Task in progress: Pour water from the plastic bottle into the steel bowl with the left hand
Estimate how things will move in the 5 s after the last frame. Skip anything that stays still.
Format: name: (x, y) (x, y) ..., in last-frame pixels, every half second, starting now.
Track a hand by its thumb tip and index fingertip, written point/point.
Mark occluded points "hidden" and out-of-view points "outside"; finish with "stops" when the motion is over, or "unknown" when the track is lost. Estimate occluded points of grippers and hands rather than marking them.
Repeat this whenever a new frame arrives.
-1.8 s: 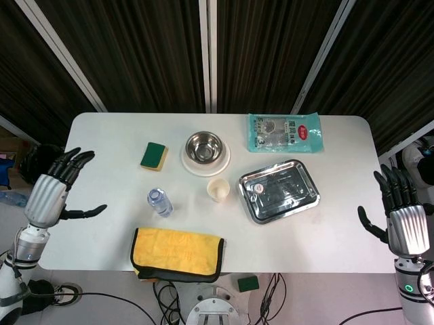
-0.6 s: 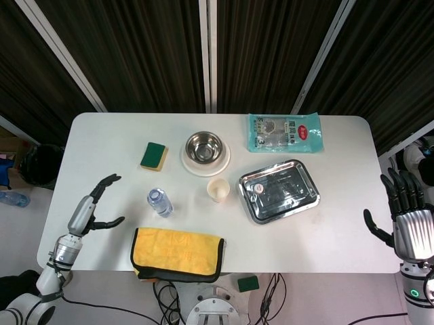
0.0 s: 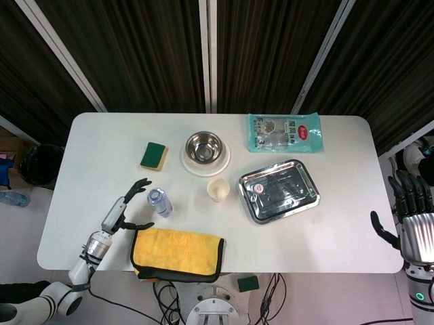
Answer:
clear plastic water bottle: (160, 202) (160, 202) (160, 202) (160, 202) (160, 202) (160, 202) (160, 200) (157, 195) (161, 193) (169, 186) (177, 179)
left robot hand: (154, 223)/(151, 182) (165, 221)/(165, 182) (171, 218)/(173, 186) (174, 212)/(176, 189) (173, 206)/(175, 194) (172, 202)/(174, 198) (171, 200)/(172, 199) (170, 198)/(171, 196) (175, 198)/(174, 192) (179, 194)/(182, 181) (184, 189)/(190, 172)
right robot hand: (373, 212)/(389, 177) (374, 211)/(390, 177) (376, 211)/(392, 176) (377, 210)/(394, 175) (378, 209)/(395, 175) (378, 209)/(395, 175) (379, 209)/(396, 174) (382, 209)/(400, 174) (384, 209)/(402, 173) stops

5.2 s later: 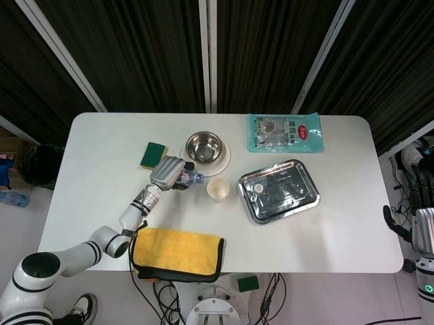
clear plastic water bottle: (180, 177) (181, 174) (183, 172) (184, 171) (185, 171) (185, 171) (185, 171) (187, 172) (190, 171) (176, 171) (154, 174)
left robot hand: (187, 187)/(193, 169) (189, 186)/(195, 169) (189, 185)/(197, 169) (190, 185)/(198, 169) (191, 184)/(199, 169) (191, 184)/(199, 169) (191, 184)/(199, 169) (196, 184)/(202, 168) (201, 180)/(203, 163) (188, 174)/(185, 160) (168, 172)/(163, 162)

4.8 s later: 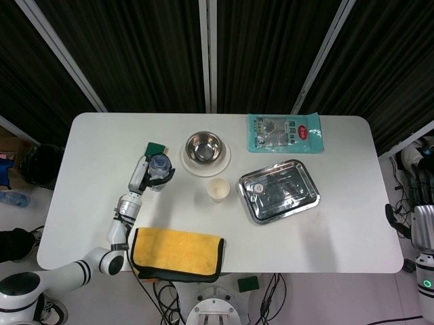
clear plastic water bottle: (159, 171) (146, 179) (139, 185) (141, 187) (141, 189) (140, 189) (139, 190) stops
left robot hand: (174, 169)/(168, 159) (160, 175)/(155, 166) (153, 180)/(148, 172) (153, 183)/(151, 176) (152, 183)/(153, 176) (151, 185)/(154, 176) (151, 186)/(153, 171) (152, 189)/(146, 165) (155, 199)/(142, 163) (139, 198)/(123, 167) (118, 197)/(99, 169)
right robot hand: (388, 204)/(406, 170) (384, 205)/(401, 170) (382, 205)/(398, 170) (382, 205)/(397, 170) (382, 205)/(397, 170) (382, 205)/(397, 170) (382, 204)/(397, 169) (381, 204)/(396, 169) (382, 204)/(397, 169) (384, 205)/(400, 170) (387, 207)/(406, 172)

